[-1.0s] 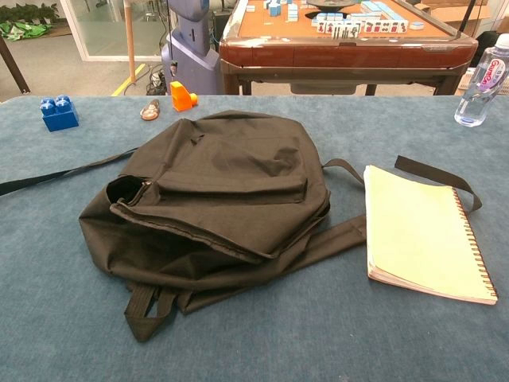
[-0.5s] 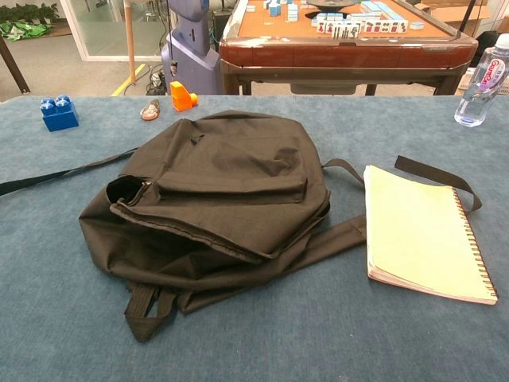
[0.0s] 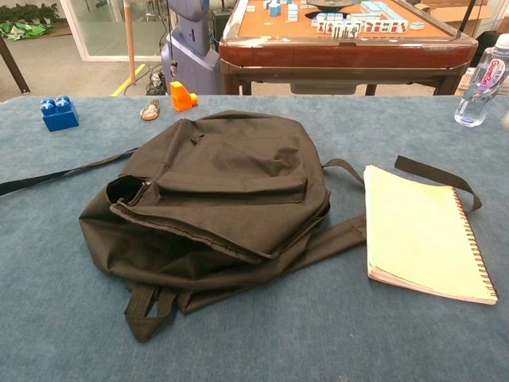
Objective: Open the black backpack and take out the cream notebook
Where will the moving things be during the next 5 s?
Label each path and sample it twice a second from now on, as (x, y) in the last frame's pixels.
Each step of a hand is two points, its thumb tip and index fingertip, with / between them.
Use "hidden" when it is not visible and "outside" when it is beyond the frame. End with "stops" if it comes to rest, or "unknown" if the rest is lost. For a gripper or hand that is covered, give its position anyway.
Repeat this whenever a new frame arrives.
black backpack: (209, 209) (209, 209) (209, 209) (209, 209) (209, 208) (208, 195) (215, 183) (214, 184) (213, 187) (214, 185) (216, 181)
cream notebook with yellow spine: hidden hidden hidden hidden (237, 180) (237, 180) (237, 180) (237, 180) (237, 179) (236, 175) (238, 169)
left robot hand: outside outside outside outside outside outside (98, 162)/(129, 113) (195, 203)/(228, 166) (202, 217)/(235, 180) (202, 207)/(223, 175) (212, 192)/(217, 174)
right robot hand: outside (372, 209)/(314, 158) (275, 231)/(207, 168) (245, 251)/(173, 184) (222, 210)/(215, 187) (241, 134)/(238, 108) (265, 100)/(263, 75) (264, 105)/(260, 78) (262, 112)/(259, 84) (267, 108)/(264, 82) (271, 96)/(270, 73)

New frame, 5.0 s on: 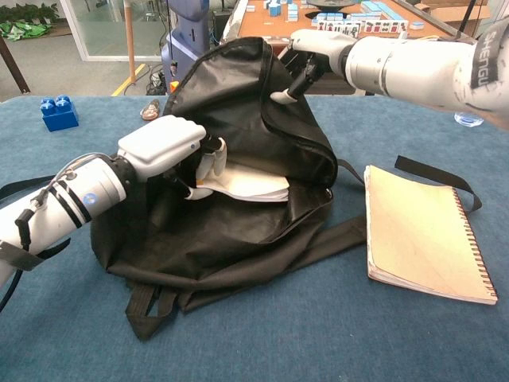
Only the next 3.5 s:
black backpack: (216, 181) (216, 177) (216, 180) (213, 192) (211, 205) stops
cream notebook with yellow spine: (238, 169) (236, 156) (224, 143) (179, 94) (133, 82) (101, 134) (116, 177) (116, 185)
left robot hand: (212, 192)/(217, 174) (208, 156)/(204, 147) (196, 132)/(190, 123) (169, 85)/(161, 76) outside (118, 78)/(107, 68) (165, 156)/(179, 94) (60, 142)/(72, 72)
right robot hand: (271, 96)/(270, 73) (279, 88)/(279, 67) (285, 98)/(285, 76) (278, 129)/(277, 103) (290, 156)/(275, 128) (328, 149)/(287, 119) (396, 108)/(355, 79) (475, 104)/(435, 72)

